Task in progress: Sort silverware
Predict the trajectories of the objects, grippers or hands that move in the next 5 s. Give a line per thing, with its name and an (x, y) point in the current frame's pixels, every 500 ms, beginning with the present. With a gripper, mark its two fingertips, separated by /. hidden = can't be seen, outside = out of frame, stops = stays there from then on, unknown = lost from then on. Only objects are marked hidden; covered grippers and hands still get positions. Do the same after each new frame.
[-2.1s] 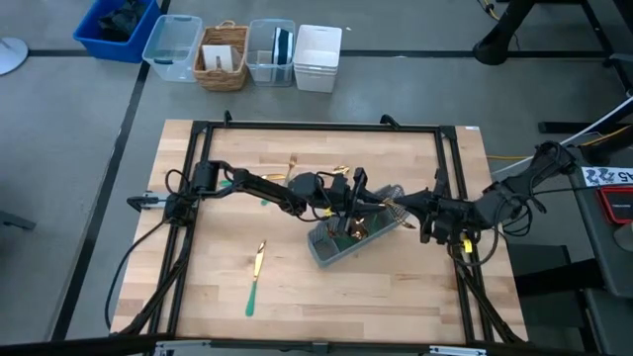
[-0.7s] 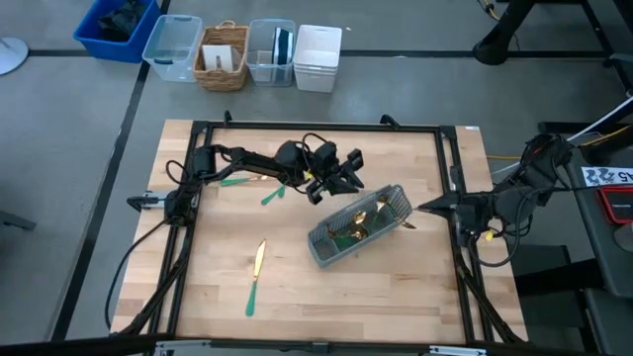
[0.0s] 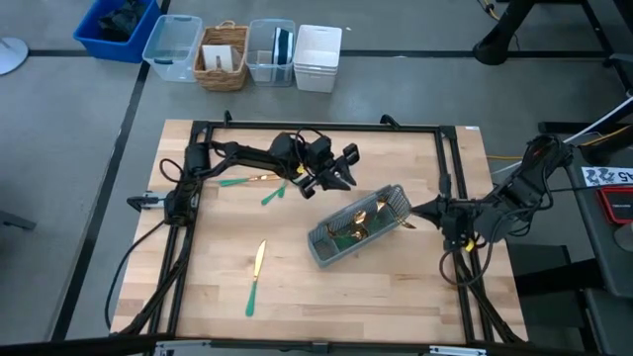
robot's left gripper: (355, 185)/(350, 189) (335, 185)/(331, 188) (334, 170)/(334, 170) (322, 149)/(322, 149) (293, 133)/(293, 133) (265, 154)/(265, 154) (265, 196)/(265, 196) (253, 241)/(253, 241) (249, 288)/(249, 288) (251, 292)/(254, 295) (254, 282)/(260, 284)
robot's right gripper: (410, 211)/(410, 211) (397, 219)/(397, 218) (388, 209)/(388, 207) (388, 211)/(386, 203) (389, 210)/(388, 202) (387, 210)/(386, 202) (385, 210)/(384, 202) (385, 210)/(384, 202) (385, 210)/(384, 202) stops

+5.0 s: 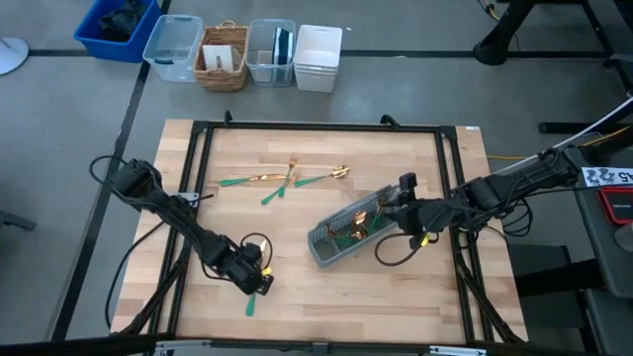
gold knife with green handle: (256, 278) (257, 278) (261, 277) (256, 269) (257, 269) (255, 269) (249, 266) (246, 264) (252, 265) (258, 267) (263, 268)
robot's left gripper: (254, 282)/(260, 284) (256, 281)/(260, 282) (261, 272)/(264, 273) (254, 265)/(254, 265) (256, 267)/(258, 269) (255, 267)/(259, 271) (247, 264)/(248, 265) (247, 261)/(248, 262) (257, 266)/(257, 266) (265, 267)/(265, 267) (264, 266)/(267, 273)

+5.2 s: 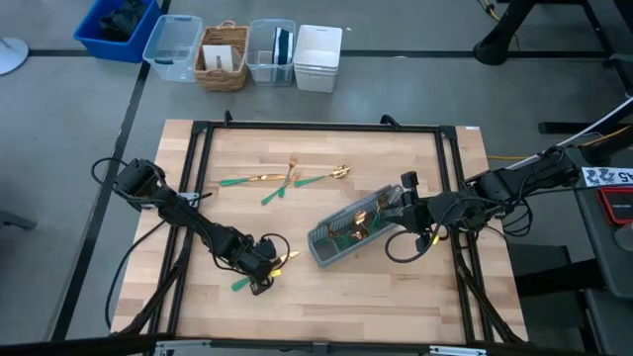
gold knife with green handle: (265, 269) (261, 267) (252, 258) (249, 254) (250, 254) (257, 256) (264, 257) (264, 257) (264, 257) (260, 255) (260, 254)
robot's left gripper: (263, 267)/(265, 274) (258, 264)/(259, 268) (250, 253)/(252, 257) (248, 249)/(250, 253) (251, 253)/(251, 254) (256, 254)/(257, 256) (263, 253)/(263, 253) (264, 253)/(268, 258) (262, 256)/(265, 259) (255, 252)/(257, 255) (258, 253)/(259, 255)
robot's right gripper: (385, 218)/(383, 210) (385, 218)/(383, 210) (385, 218)/(383, 209) (387, 208)/(386, 198) (396, 201)/(396, 192) (397, 205)/(396, 195) (397, 206)/(396, 196) (398, 210)/(396, 200) (398, 210)/(396, 200) (400, 169)/(402, 160) (397, 143)/(399, 134)

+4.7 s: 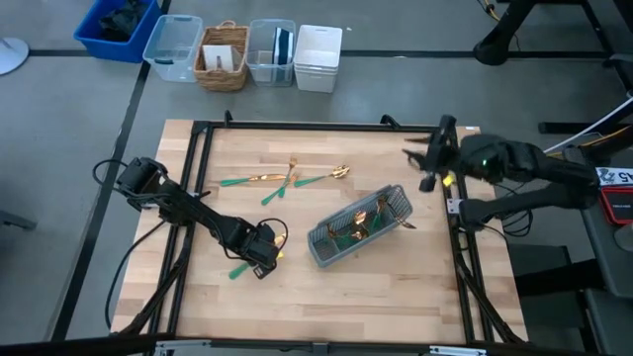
robot's left gripper: (255, 252)/(257, 254) (258, 253)/(259, 254) (260, 252)/(261, 253) (264, 246)/(265, 247) (264, 244)/(268, 249) (266, 245)/(269, 250) (262, 247)/(265, 252) (256, 242)/(257, 245) (259, 246)/(259, 247) (264, 246)/(264, 248) (264, 246)/(264, 247)
robot's right gripper: (403, 149)/(405, 140) (386, 147)/(387, 139) (381, 137)/(383, 129) (379, 139)/(381, 132) stops

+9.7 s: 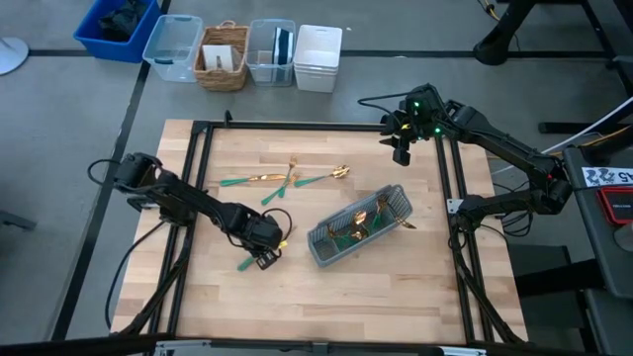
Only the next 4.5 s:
gold knife with green handle: (267, 247) (268, 247) (267, 246) (257, 244) (254, 243) (255, 243) (256, 243) (257, 243) (258, 240) (262, 232)
robot's left gripper: (262, 249)/(263, 250) (270, 247)/(271, 248) (266, 245)/(269, 249) (252, 243)/(253, 245) (252, 244)/(252, 245) (254, 244)/(255, 246) (255, 244)/(256, 246) (257, 243)/(258, 244) (258, 242)/(259, 243) (262, 231)/(263, 233)

